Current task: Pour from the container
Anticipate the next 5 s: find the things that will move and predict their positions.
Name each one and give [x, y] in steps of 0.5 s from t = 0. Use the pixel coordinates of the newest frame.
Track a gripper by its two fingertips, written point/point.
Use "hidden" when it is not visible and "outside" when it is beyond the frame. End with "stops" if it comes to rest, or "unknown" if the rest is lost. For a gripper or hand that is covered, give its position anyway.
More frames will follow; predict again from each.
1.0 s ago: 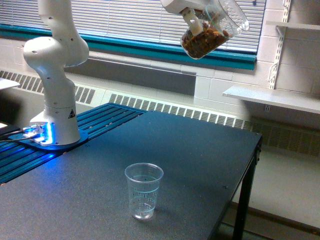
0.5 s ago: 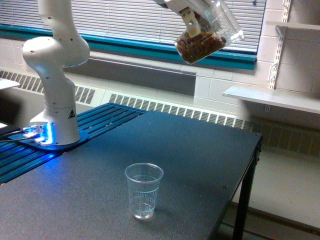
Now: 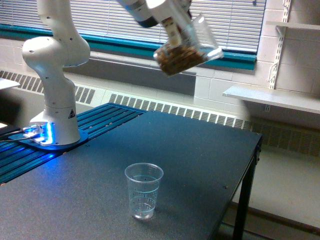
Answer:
clear plastic container: [187, 47] [158, 71] [143, 88] [127, 106] [115, 121] [110, 131] [108, 138] [112, 140] [114, 140] [118, 142] [117, 139]
brown almonds: [179, 59] [150, 82] [134, 98] [118, 115] [107, 129] [102, 137] [102, 143] [107, 145] [110, 148] [115, 149] [114, 149]
gripper: [183, 56]/[185, 58] [154, 78]/[156, 80] [137, 98]/[139, 99] [123, 113]/[124, 114] [112, 127]/[113, 128] [104, 137]/[106, 138] [106, 141]/[107, 142] [110, 142]/[111, 142] [111, 142]/[112, 143] [116, 142]/[117, 143] [114, 140]/[115, 141]

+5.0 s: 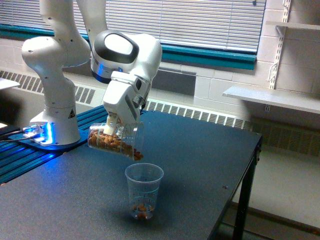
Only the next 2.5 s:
brown almonds: [114, 149] [114, 151] [125, 166] [135, 183] [142, 195] [146, 203]

